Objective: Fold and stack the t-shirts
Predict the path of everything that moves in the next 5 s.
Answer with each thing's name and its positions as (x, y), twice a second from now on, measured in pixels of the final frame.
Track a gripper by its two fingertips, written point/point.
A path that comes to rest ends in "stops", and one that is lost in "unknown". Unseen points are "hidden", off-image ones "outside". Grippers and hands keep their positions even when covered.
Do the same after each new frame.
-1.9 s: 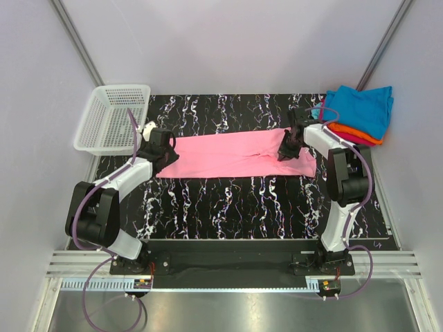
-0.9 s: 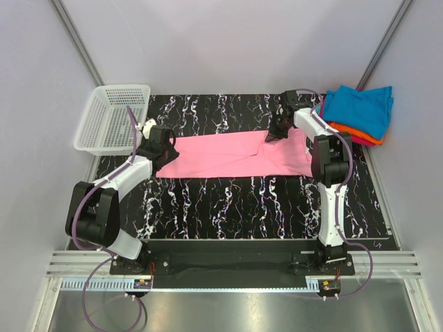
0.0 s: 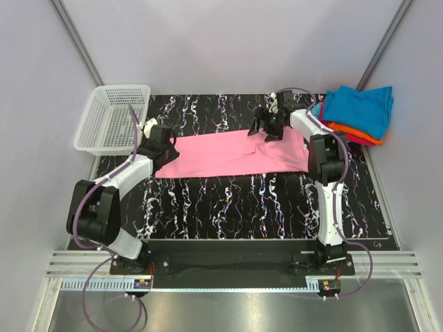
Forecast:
pink t-shirt: (237, 153) (237, 154) (237, 154) (230, 158) (235, 161) (247, 174) (244, 178) (242, 180) stops
robot's left gripper: (171, 156)/(174, 154) (181, 152)/(185, 150) (181, 155)/(185, 154) (177, 172)/(180, 170) (195, 193)/(199, 193) (230, 219)/(233, 219) (217, 223)/(220, 224) (233, 168)/(237, 168) (250, 150)/(253, 149) (253, 149)/(256, 148) (248, 146)/(251, 145)
robot's right gripper: (249, 136)/(265, 141) (263, 141)/(281, 146) (264, 154)/(284, 160) (264, 142)/(283, 146) (259, 136)/(278, 137) (254, 133)/(272, 135) (255, 127)/(274, 127) (258, 153)/(280, 155) (253, 180)/(272, 184) (233, 203)/(251, 205) (230, 205)/(247, 208)

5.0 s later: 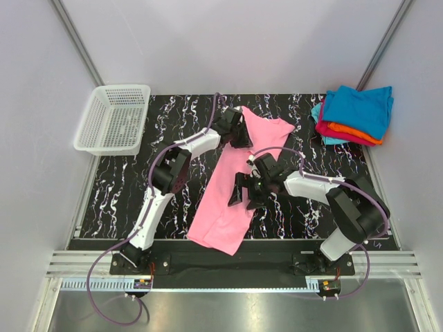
pink t-shirt: (240, 180) (241, 180) (241, 179) (242, 178) (242, 178) (242, 178) (239, 176) (234, 172) (234, 169) (238, 167) (238, 167)
robot's left gripper: (248, 146)/(251, 145) (239, 142)/(242, 141) (219, 130)/(222, 129) (215, 128)/(218, 127) (232, 125)/(235, 124) (239, 142)/(242, 141) (238, 136)/(242, 135) (224, 121)/(228, 119) (224, 111)/(229, 109) (211, 104)/(218, 102) (210, 193)/(217, 190)
robot's right gripper: (230, 205)/(247, 208) (236, 204)/(255, 208) (245, 205)/(267, 206) (249, 194)/(270, 193) (250, 201)/(273, 200) (235, 210)/(255, 211) (225, 211)/(244, 213) (218, 205)/(239, 206) (229, 200)/(250, 198) (245, 194)/(267, 191) (256, 205)/(279, 207)

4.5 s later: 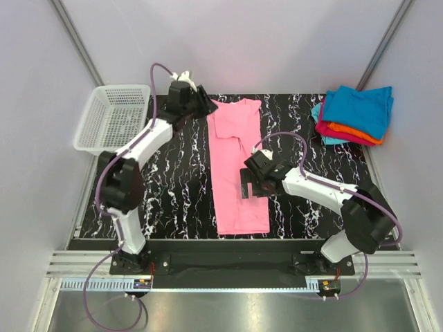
pink t-shirt: (238, 167) (238, 167) (238, 167) (238, 167) (238, 167) (238, 167) (237, 167) (236, 162) (234, 149) (234, 141) (231, 139)
robot's left gripper: (211, 110)/(218, 107) (212, 193)/(219, 191) (215, 214)/(222, 212) (213, 223)/(221, 220) (219, 227)/(225, 225) (220, 229)/(220, 229) (216, 226)/(216, 226) (216, 214)/(216, 214) (213, 178)/(213, 178) (210, 147)/(210, 147) (203, 141)/(205, 141)
robot's right gripper: (246, 195)/(268, 193) (256, 207)/(278, 208) (262, 222)/(274, 224) (263, 226)/(270, 228) (266, 229)/(266, 229) (266, 229)/(266, 229) (265, 224)/(265, 224) (264, 207)/(264, 207) (260, 177)/(260, 177) (258, 140)/(258, 140) (251, 133)/(264, 132)

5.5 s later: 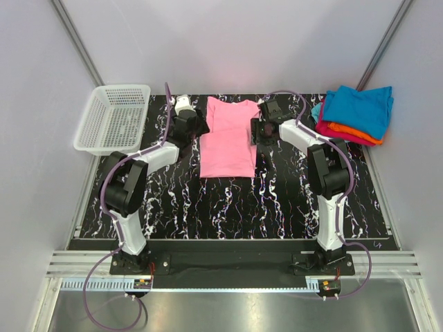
robot's left gripper: (192, 126)/(205, 122) (194, 134)/(207, 130) (190, 132)/(204, 127) (189, 134)/(203, 129) (191, 136)/(205, 132) (192, 141)/(206, 137) (195, 166)/(207, 160) (206, 168)/(215, 162) (206, 175)/(214, 170) (208, 173)/(215, 168) (212, 173)/(212, 173)
robot's right gripper: (252, 144)/(264, 144) (243, 129)/(254, 129) (244, 133)/(247, 133) (247, 133)/(247, 133) (256, 128)/(256, 128) (255, 133)/(273, 134) (264, 158)/(283, 161) (260, 162)/(271, 165) (257, 168)/(266, 171) (256, 171)/(263, 173) (258, 174)/(258, 174)

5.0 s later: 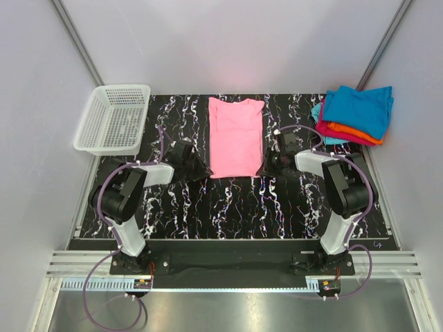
pink t-shirt: (236, 138) (237, 161) (234, 165) (232, 168) (232, 161) (232, 154) (233, 149) (233, 149) (233, 149) (232, 156) (231, 167)
robot's left gripper: (212, 173)/(212, 173) (209, 196)/(209, 196) (195, 206)/(195, 206) (193, 192)/(193, 192) (201, 163)/(201, 163) (200, 137)/(200, 137) (190, 132)/(198, 129) (188, 134)/(196, 130) (220, 133)/(226, 131) (221, 156)/(227, 153) (205, 166)/(212, 164)
robot's right gripper: (258, 175)/(258, 175) (252, 203)/(252, 203) (258, 215)/(258, 215) (262, 195)/(262, 195) (267, 168)/(267, 168) (262, 138)/(262, 138) (253, 125)/(263, 126) (260, 126)/(268, 126) (254, 134)/(254, 134) (250, 162)/(250, 162) (248, 182)/(248, 182)

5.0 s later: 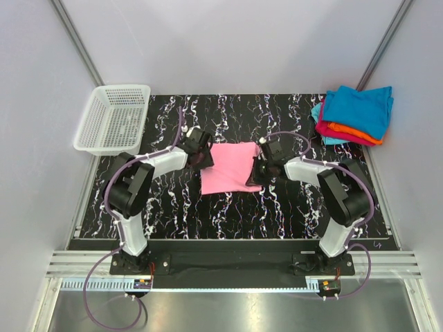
pink t-shirt: (230, 168) (229, 174) (228, 174) (227, 174) (225, 176) (225, 176) (225, 176) (226, 174) (227, 172) stops
robot's left gripper: (204, 167)/(211, 165) (190, 167)/(198, 165) (183, 177)/(191, 174) (180, 178)/(189, 176) (180, 179)/(188, 176) (180, 180)/(189, 177) (180, 179)/(189, 177) (179, 180)/(188, 177) stops
robot's right gripper: (248, 184)/(248, 184) (262, 185)/(269, 186) (254, 174)/(268, 174) (248, 163)/(256, 164) (248, 169)/(254, 170) (250, 162)/(257, 161) (239, 175)/(240, 175) (244, 173)/(244, 173) (244, 166)/(244, 166) (247, 156)/(247, 156) (251, 154)/(251, 154)

